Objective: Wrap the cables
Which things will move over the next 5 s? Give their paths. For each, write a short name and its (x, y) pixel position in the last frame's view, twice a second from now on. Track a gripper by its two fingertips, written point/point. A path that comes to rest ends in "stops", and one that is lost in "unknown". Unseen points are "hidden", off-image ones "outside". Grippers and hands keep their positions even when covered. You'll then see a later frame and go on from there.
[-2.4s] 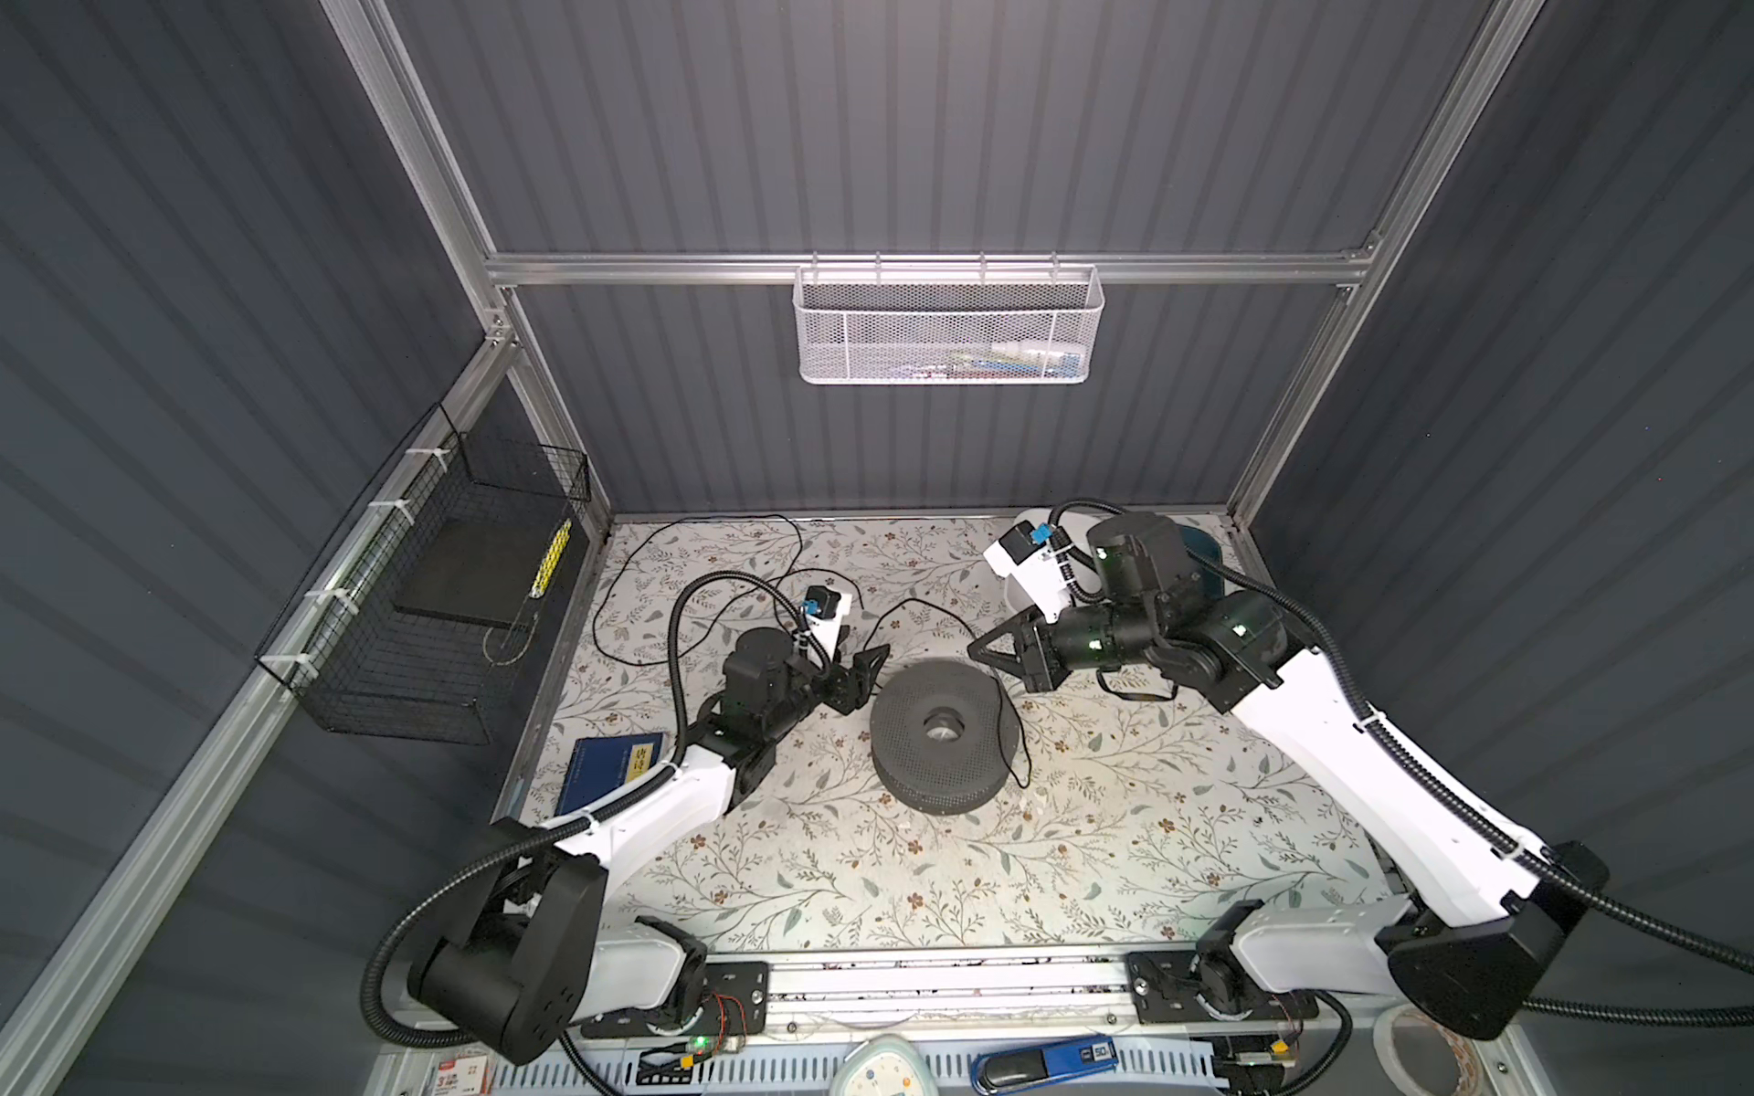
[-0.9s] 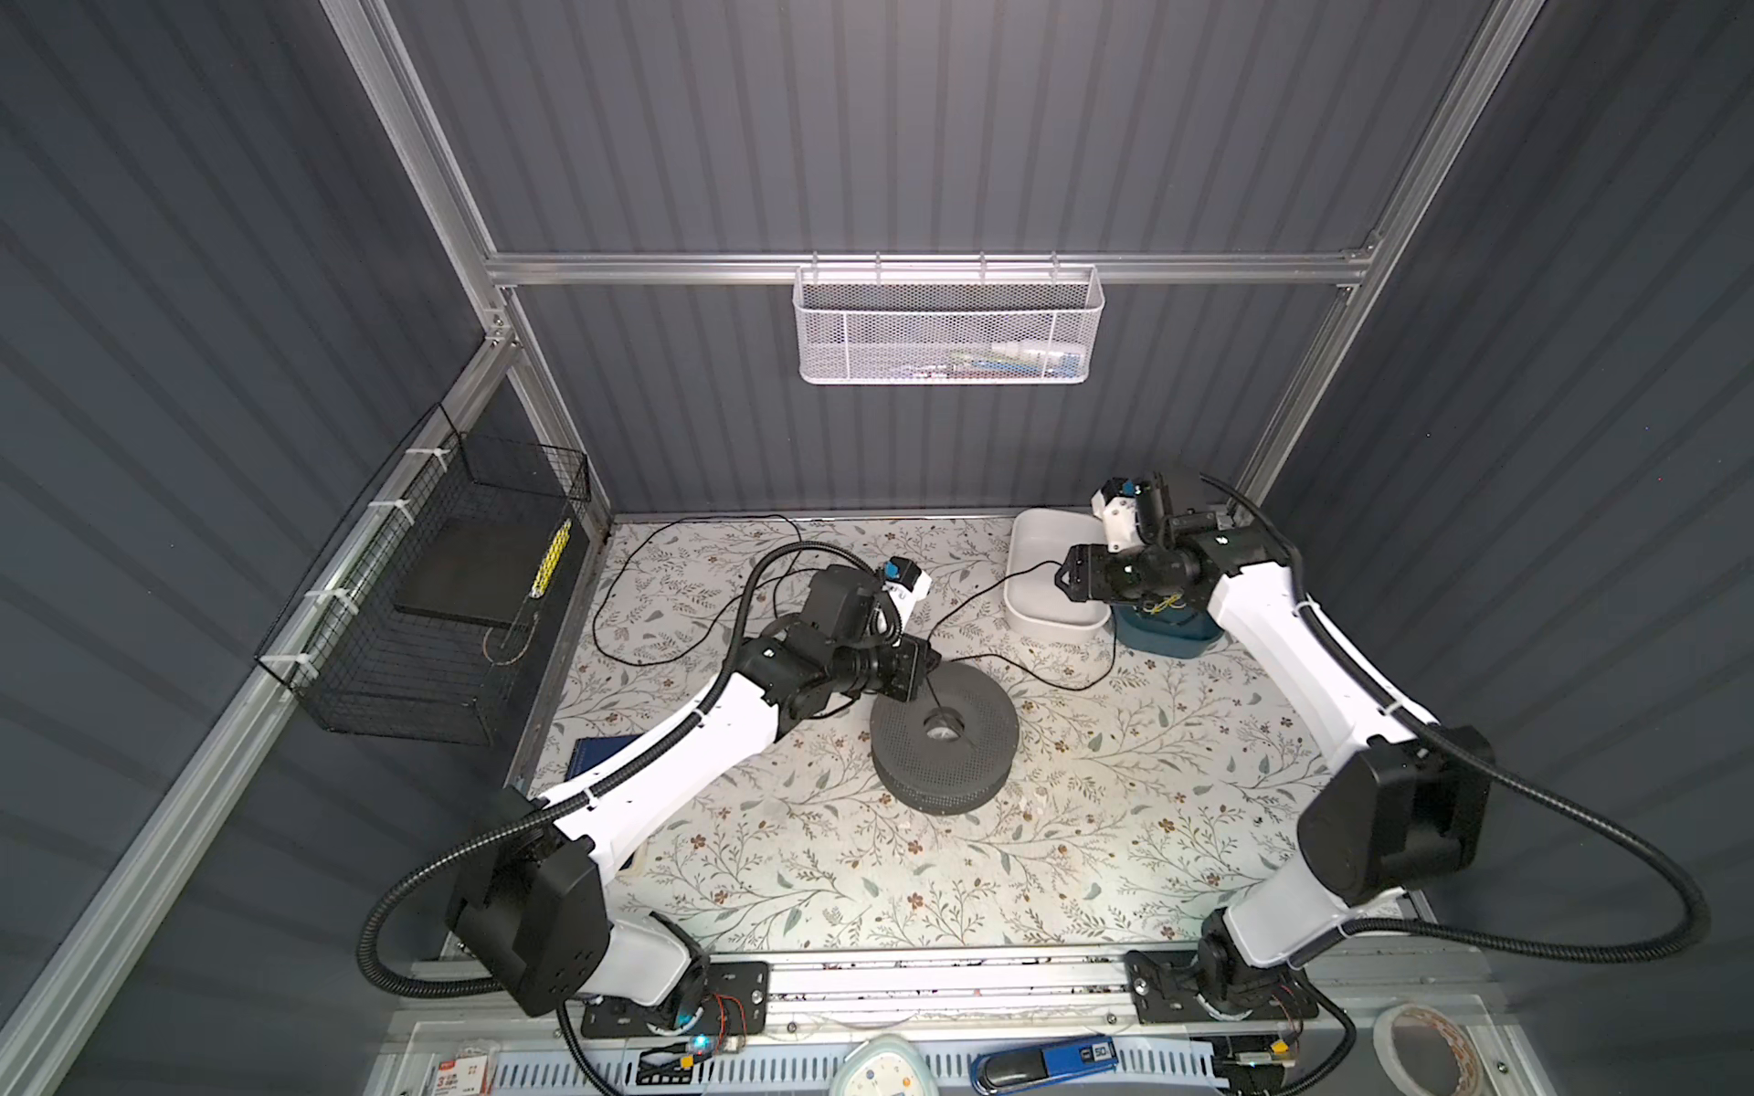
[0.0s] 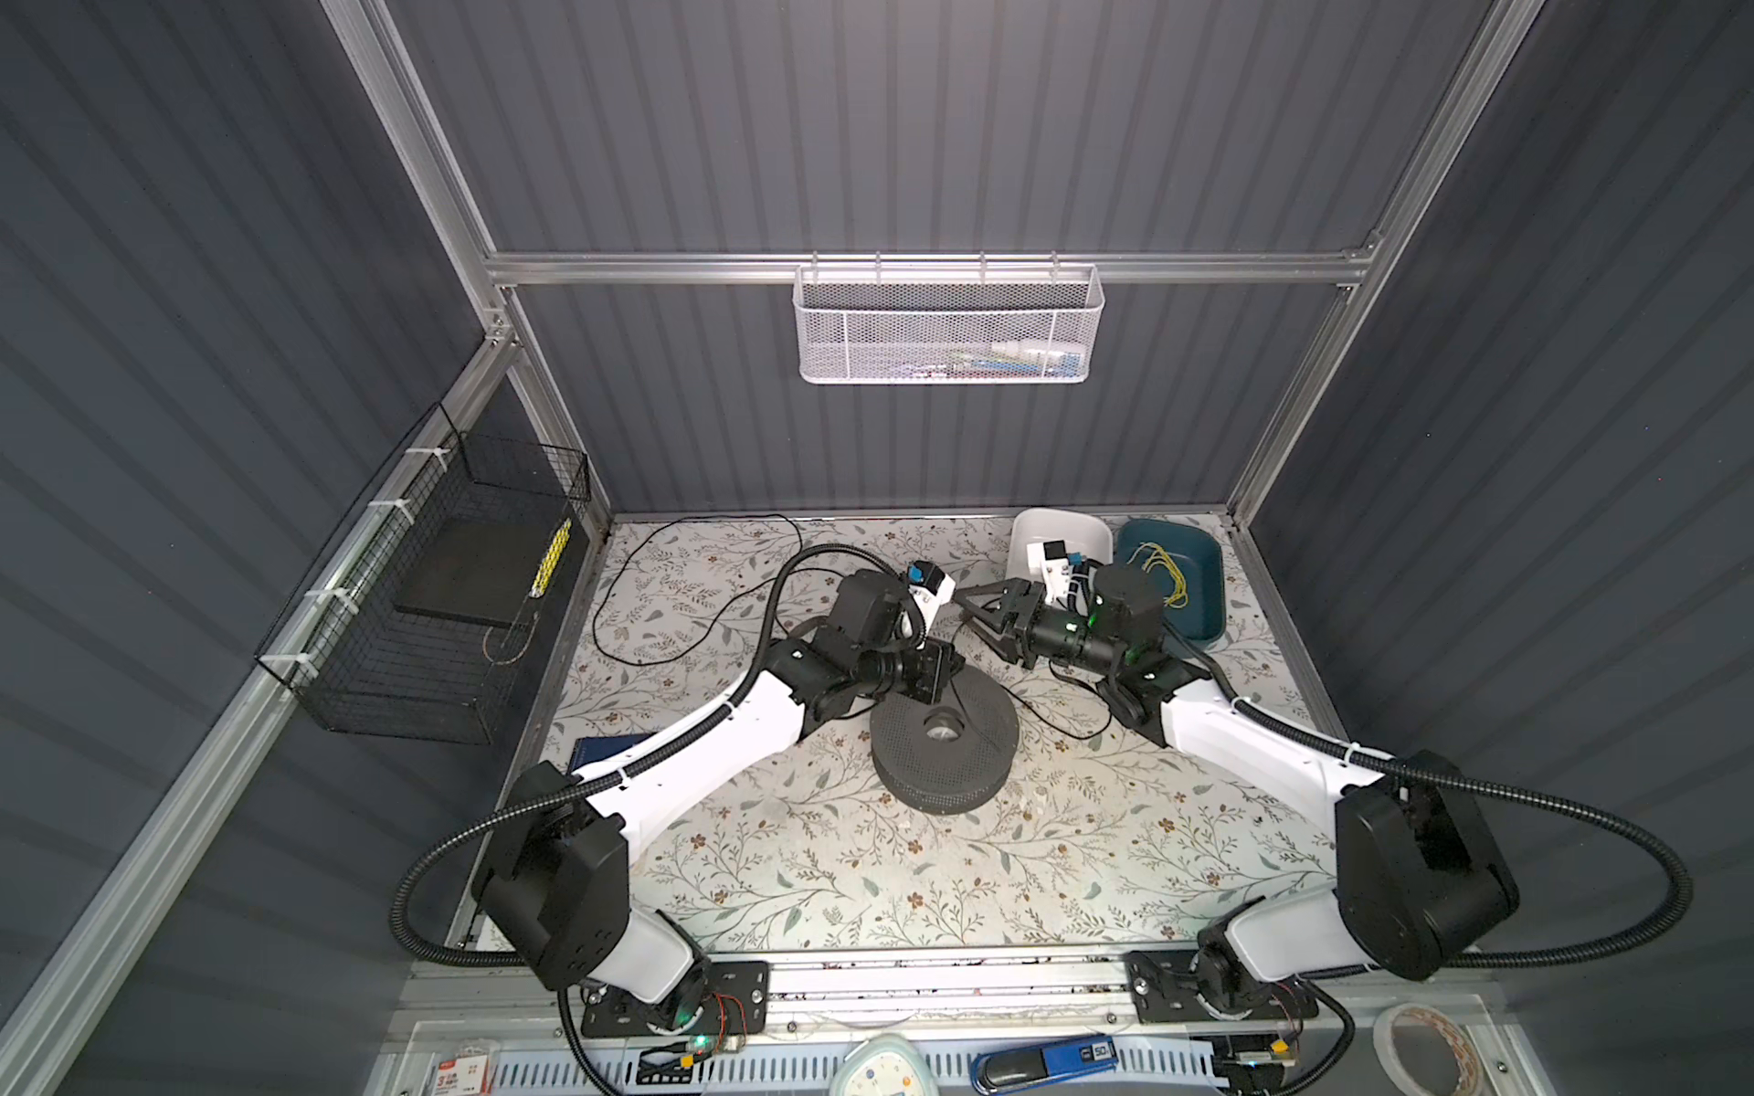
left gripper: (956, 674)/(946, 685) (956, 718)/(953, 731) (951, 715)/(953, 733) (952, 698)/(957, 723) (952, 690)/(955, 715) (959, 688)/(956, 710) (957, 701)/(954, 720) (956, 714)/(954, 731) (892, 725)/(887, 757) (898, 729)/(890, 754) (899, 708)/(891, 728)
right gripper: (956, 592)/(956, 603) (962, 597)/(962, 603) (977, 579)/(977, 587) (985, 575)/(985, 584) (984, 587)/(984, 596) (979, 610)/(979, 618) (966, 624)/(966, 632) (972, 617)/(972, 625) (1006, 629)/(1006, 638) (1016, 635)/(1016, 644) (1022, 633)/(1022, 641)

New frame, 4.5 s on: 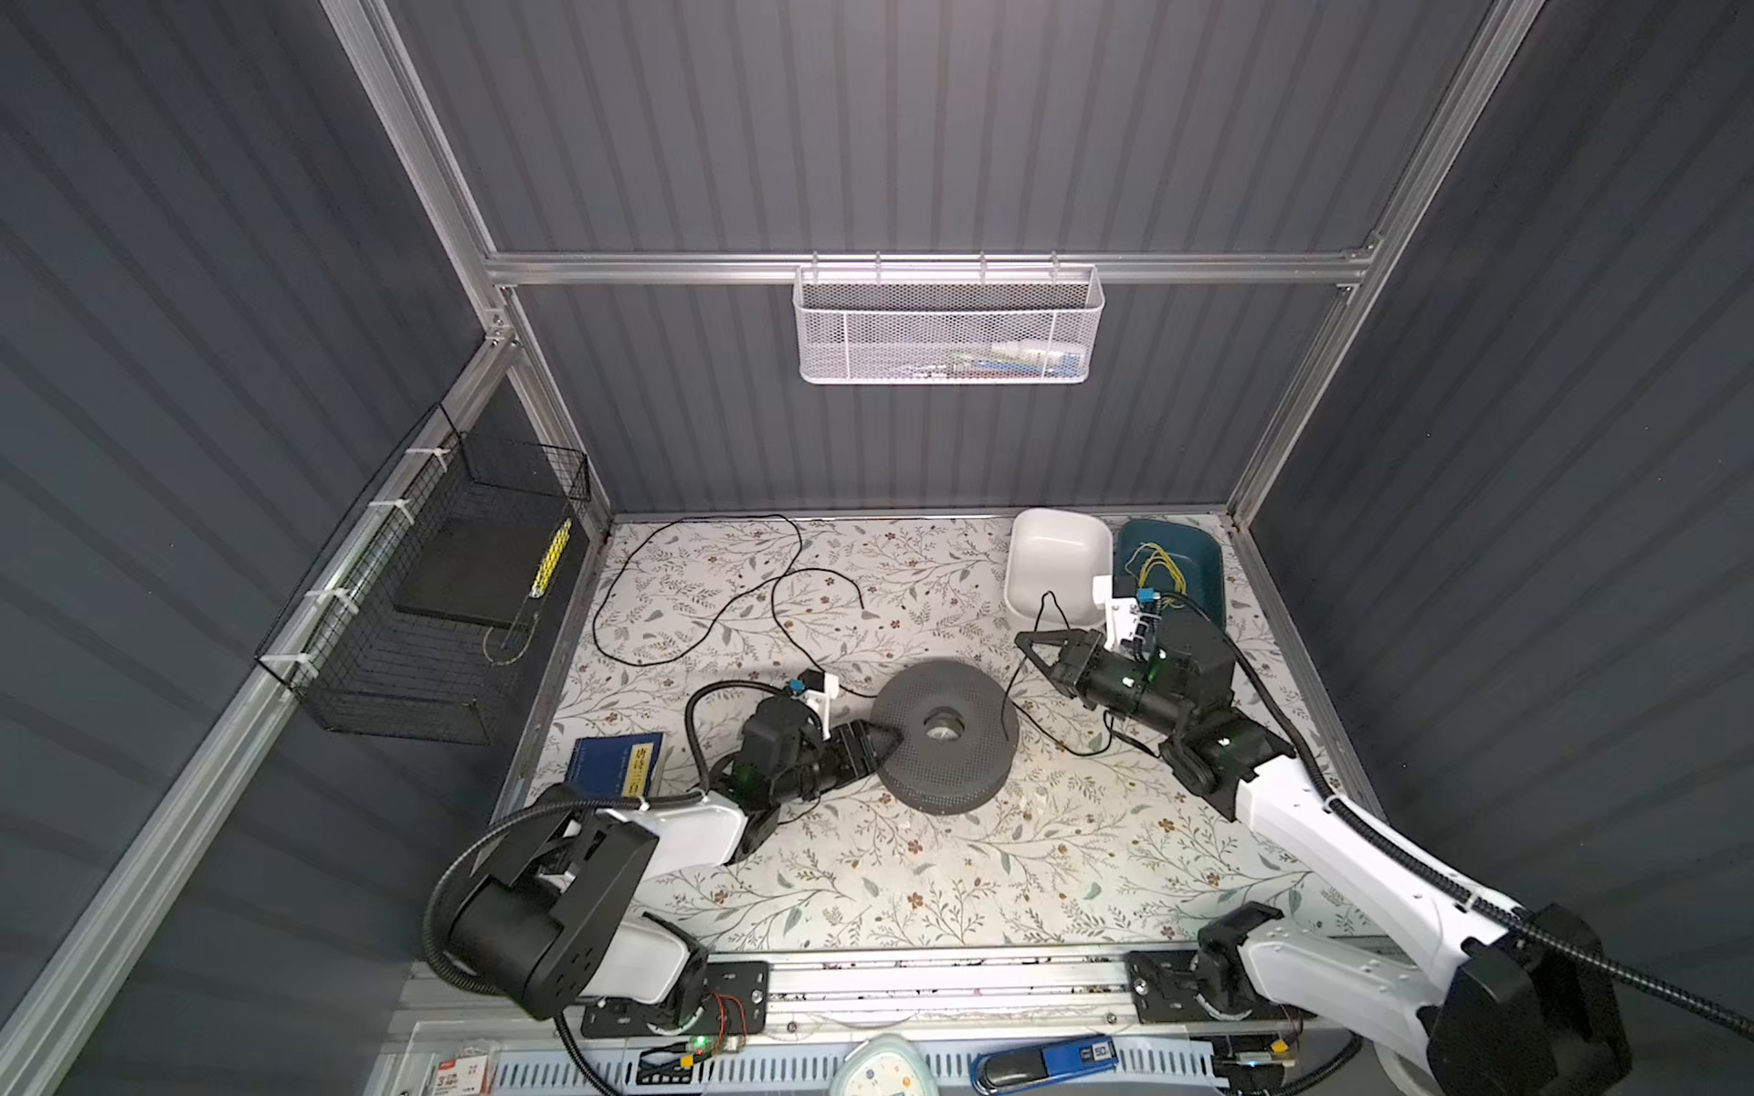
grey spool with cardboard core: (943, 734) (940, 712) (877, 655) (905, 701) (898, 703) (907, 707) stops
left gripper: (899, 729)/(891, 753) (899, 707)/(891, 726) (858, 652)/(850, 674) (909, 688)/(919, 704) (887, 701)/(900, 701) (924, 701)/(938, 701) (907, 699)/(922, 701) (890, 697)/(906, 701) (881, 707)/(904, 711) (881, 716)/(915, 717) (883, 699)/(914, 701)
right gripper: (1017, 636)/(1017, 644) (1022, 633)/(1022, 641) (1044, 622)/(1044, 630) (1048, 619)/(1048, 627) (1052, 616)/(1052, 625) (1049, 615)/(1049, 624) (1022, 607)/(1022, 616) (995, 599)/(995, 608) (951, 601)/(951, 609) (909, 610)/(909, 618) (906, 608)/(906, 616)

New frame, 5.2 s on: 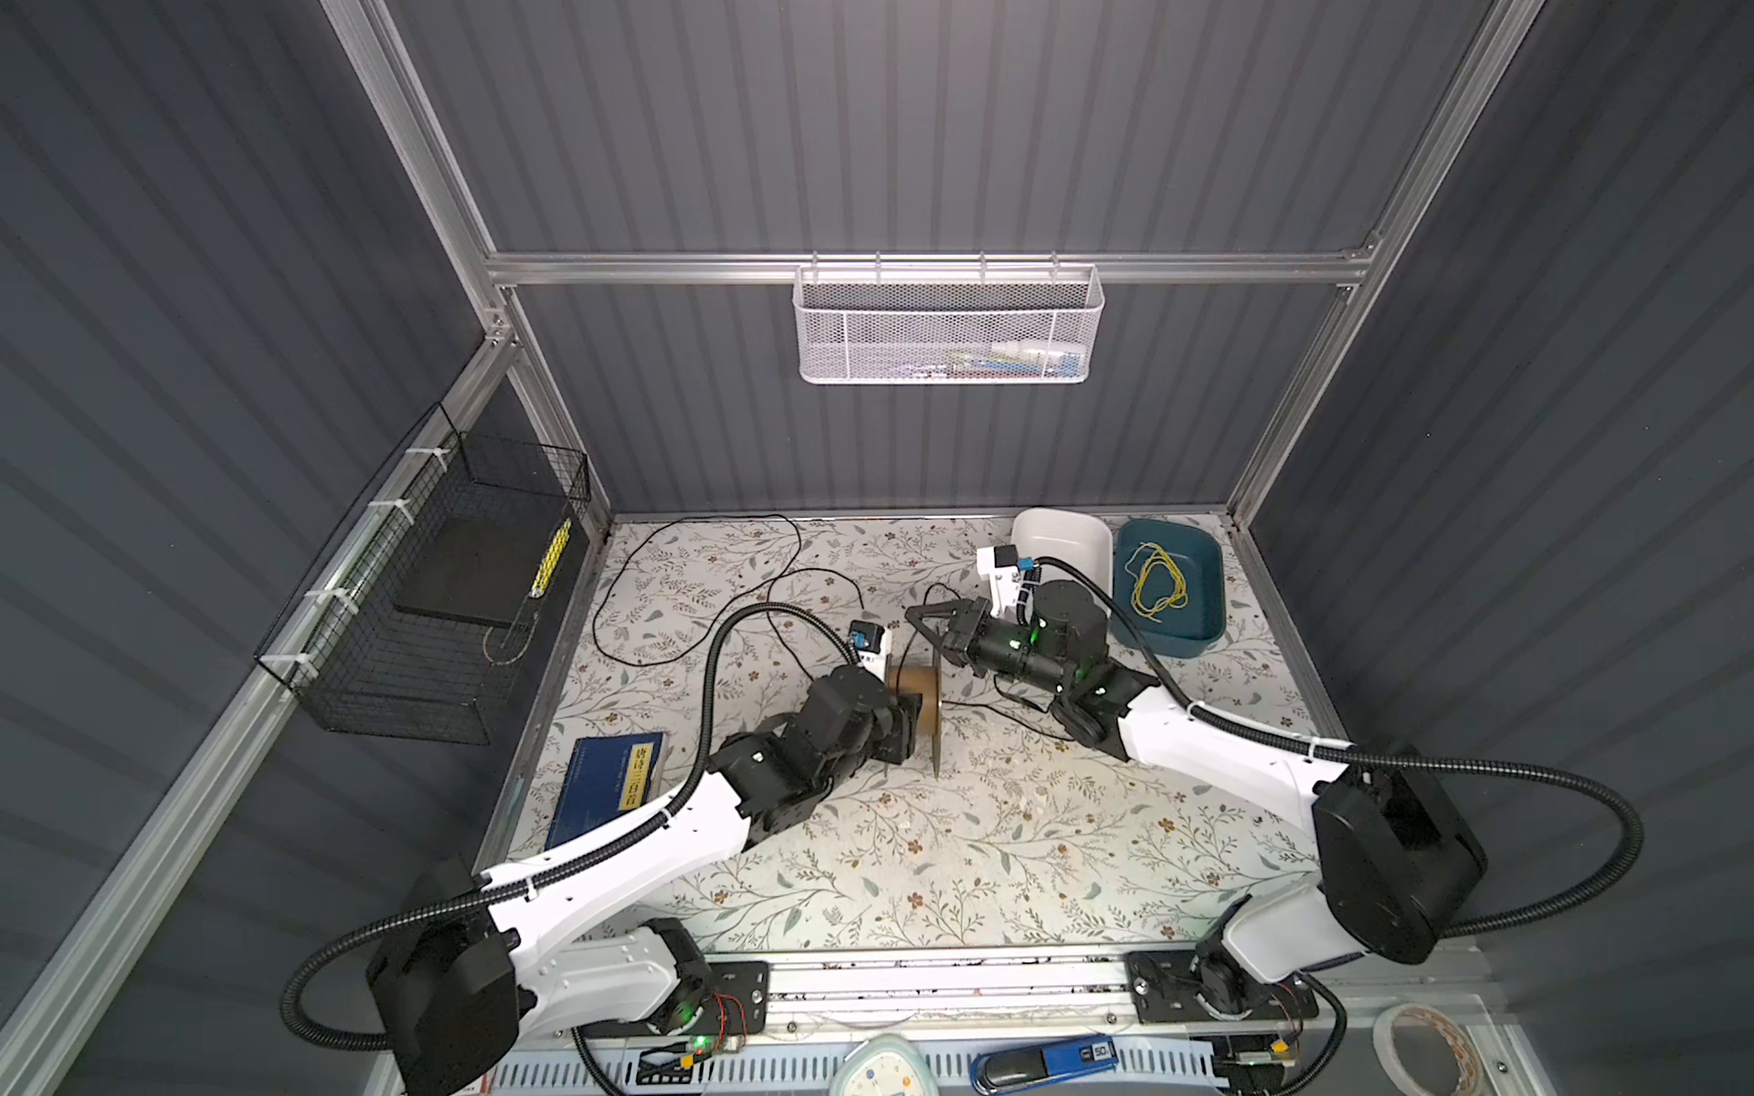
grey spool with cardboard core: (913, 704) (919, 702) (921, 701) (919, 706) (887, 718) (857, 663) (830, 600) (844, 556) (836, 550) (797, 540) (732, 536)
thin black cable: (825, 616) (825, 616) (825, 616) (825, 616) (827, 625) (820, 633) (803, 629) (800, 625) (800, 617) (805, 604) (825, 581)
left gripper: (885, 693)/(913, 699) (890, 686)/(908, 692) (891, 683)/(905, 688) (888, 684)/(902, 690) (862, 694)/(875, 699) (830, 644)/(844, 649) (800, 587)/(814, 593) (811, 551)/(825, 556) (798, 545)/(811, 550) (749, 538)/(763, 545) (676, 540)/(689, 547)
right gripper: (904, 608)/(904, 616) (907, 615)/(907, 623) (907, 621)/(907, 629) (916, 622)/(916, 643) (958, 580)/(962, 596) (981, 622)/(994, 657) (989, 651)/(1004, 698) (973, 674)/(984, 721) (967, 641)/(960, 683) (989, 603)/(981, 626) (1055, 545)/(1050, 554)

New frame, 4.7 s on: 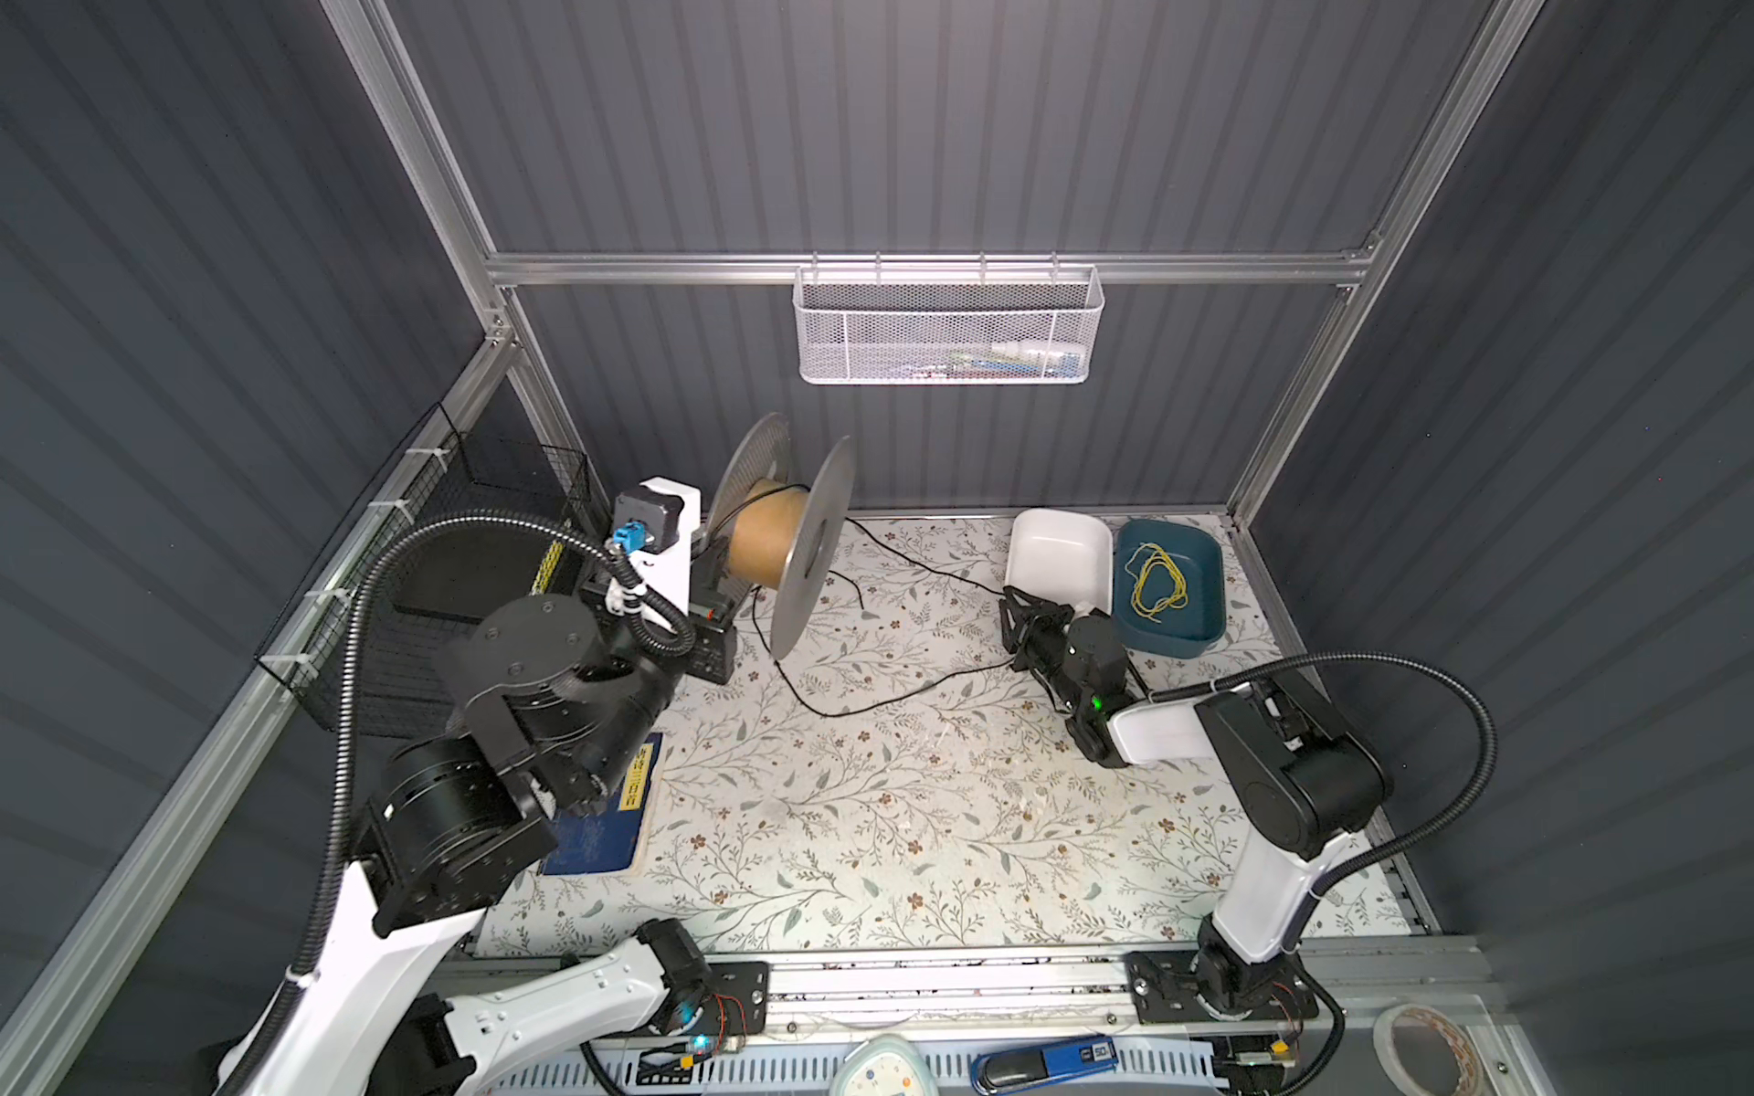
grey spool with cardboard core: (773, 534) (708, 537) (664, 538) (671, 545) (740, 569) (792, 580) (778, 543) (767, 544) (766, 590) (765, 636) (775, 620)
thin black cable: (808, 597) (840, 570) (881, 549) (897, 559) (889, 586) (880, 609) (868, 612) (860, 598) (883, 575) (906, 552) (908, 557)
left gripper: (721, 534)/(735, 543) (649, 543)/(663, 548) (602, 543)/(616, 549) (616, 549)/(630, 554) (696, 567)/(709, 572) (754, 573)/(767, 578) (728, 539)/(742, 544) (713, 543)/(727, 548) (714, 584)/(728, 590) (715, 625)/(729, 633) (719, 608)/(732, 618)
right gripper: (1006, 586)/(1000, 597) (1092, 528)/(1086, 536) (1189, 511)/(1180, 519) (1250, 492)/(1238, 501) (1234, 485)/(1222, 498) (1188, 502)/(1175, 524) (1037, 584)/(1026, 630) (991, 541)/(978, 583) (1068, 476)/(1056, 513) (1145, 412)/(1134, 442) (1131, 440)/(1123, 461)

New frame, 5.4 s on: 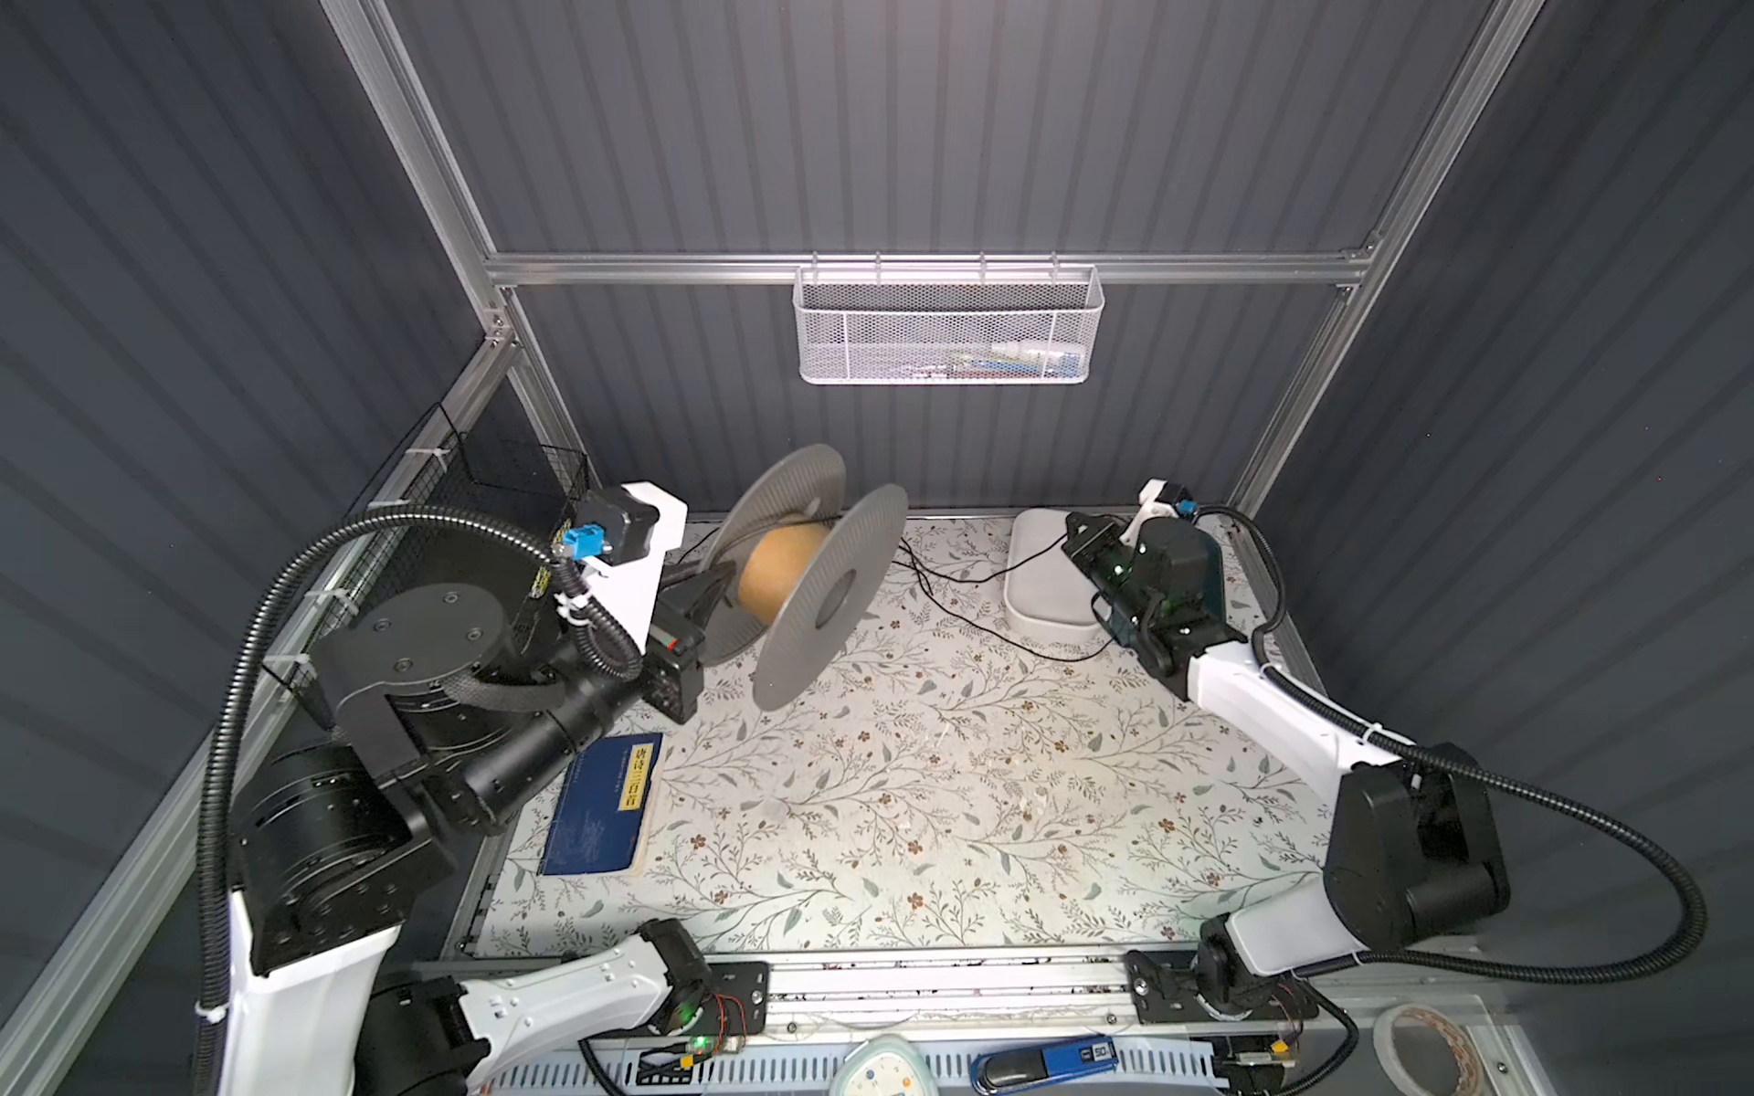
grey spool with cardboard core: (789, 573) (874, 474) (872, 548) (852, 590) (822, 638) (817, 647) (817, 630) (839, 497) (863, 411) (863, 403) (861, 392)
thin black cable: (899, 575) (866, 586) (861, 586) (865, 564) (874, 548) (861, 627) (869, 685) (854, 648) (850, 625) stops
left gripper: (724, 564)/(737, 575) (836, 471)/(850, 477) (841, 545)/(855, 548) (819, 590)/(832, 593) (786, 633)/(800, 638) (781, 641)/(795, 647) (781, 622)/(795, 627) (800, 491)/(813, 494) (819, 408)/(833, 411) (819, 400)/(833, 403) (811, 389)/(825, 392)
right gripper: (1072, 512)/(1066, 523) (965, 600)/(959, 608) (1000, 562)/(992, 570) (1020, 480)/(1012, 488) (1107, 386)/(1099, 395) (1069, 463)/(1058, 501) (1003, 674)/(1022, 710) (972, 738)/(998, 775) (924, 753)/(948, 800) (841, 690)/(852, 745) (839, 696)/(844, 756)

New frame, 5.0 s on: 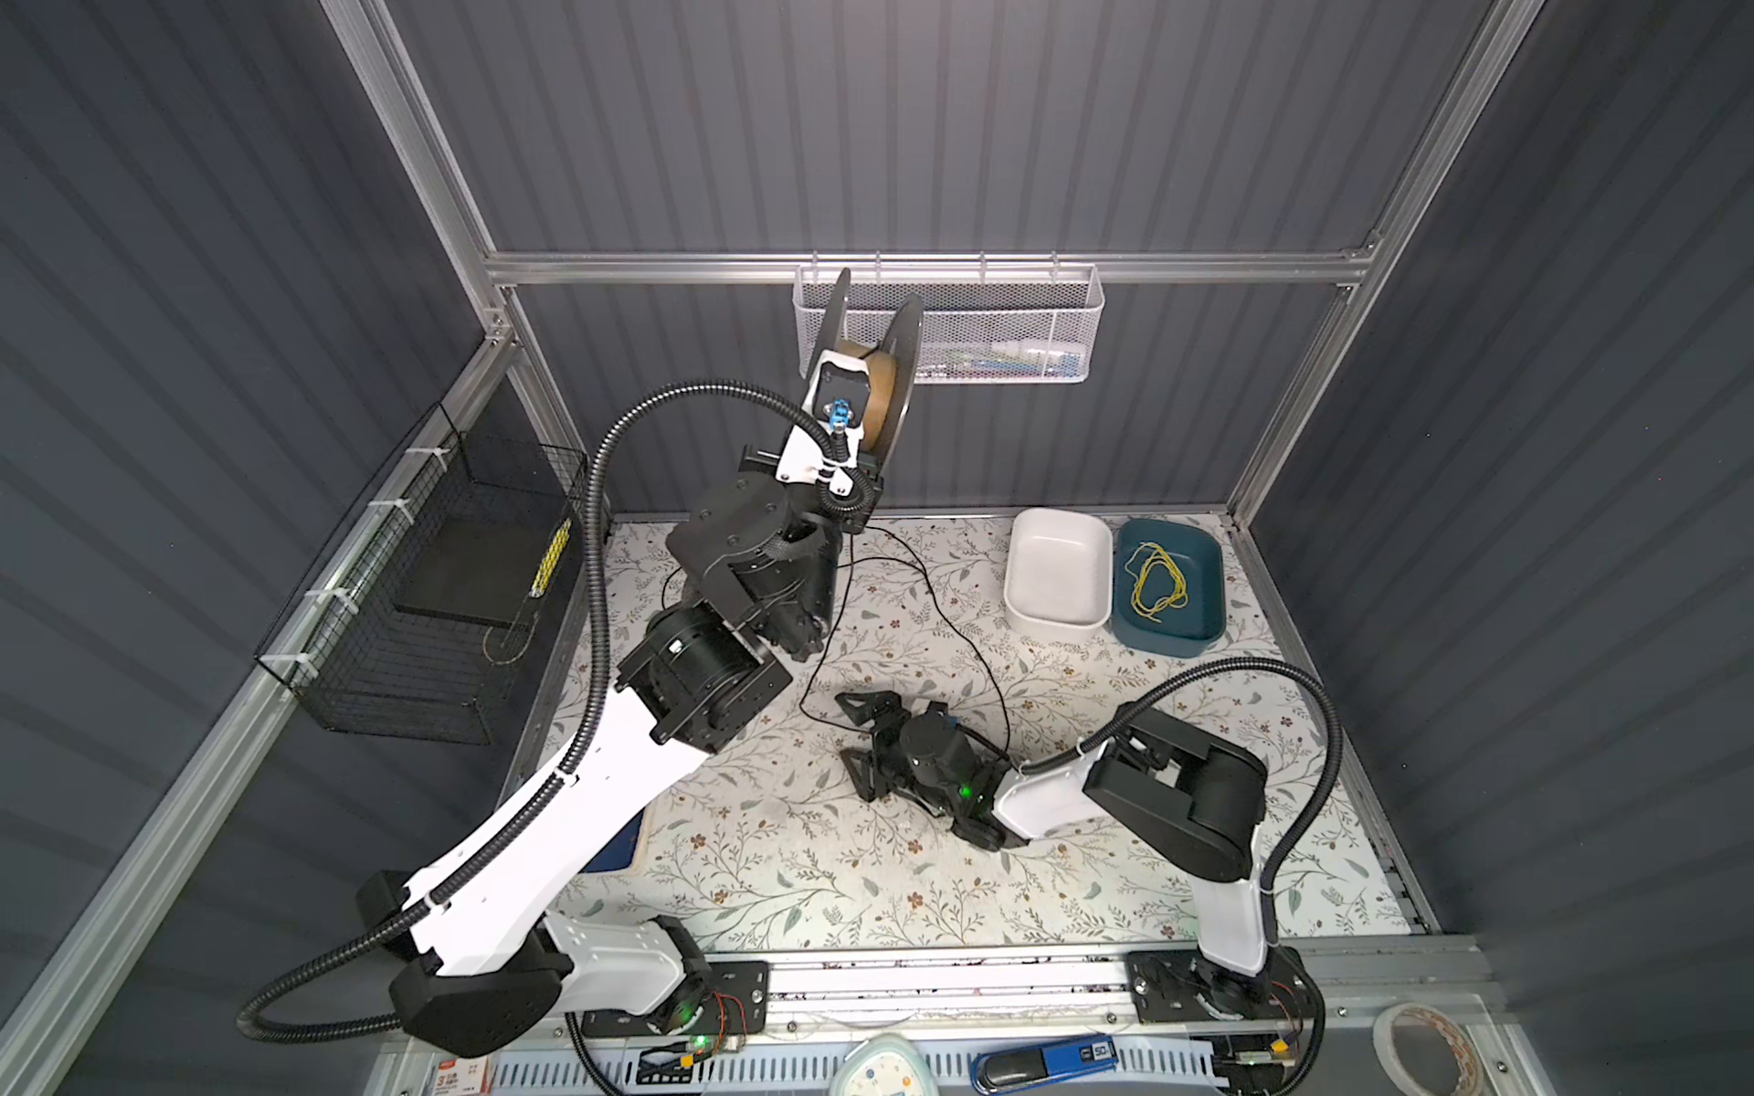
grey spool with cardboard core: (861, 392) (861, 389) (833, 384) (824, 400) (832, 429) (795, 528) (818, 618) (855, 685) (844, 680) (852, 652) (852, 636)
thin black cable: (850, 622) (850, 616) (847, 597) (849, 602) (852, 615) (857, 619) (898, 586) (918, 575) (948, 570) (968, 564) (990, 560)
left gripper: (811, 389)/(825, 392) (811, 386)/(825, 389) (786, 386)/(800, 389) (780, 402)/(793, 405) (802, 429)/(816, 432) (780, 525)/(793, 528) (797, 613)/(811, 618) (836, 669)/(850, 677) (814, 671)/(828, 677) (819, 649)/(833, 655) (817, 633)/(831, 639)
right gripper: (839, 696)/(844, 756) (841, 669)/(841, 726) (841, 660)/(839, 682) (876, 649)/(875, 666) (927, 668)/(927, 682) (1025, 631)/(1018, 640) (1089, 468)/(1080, 476) (1077, 370)/(1066, 378) (1135, 356)/(1148, 419) (1184, 345)/(1200, 411) (1225, 320)/(1251, 402)

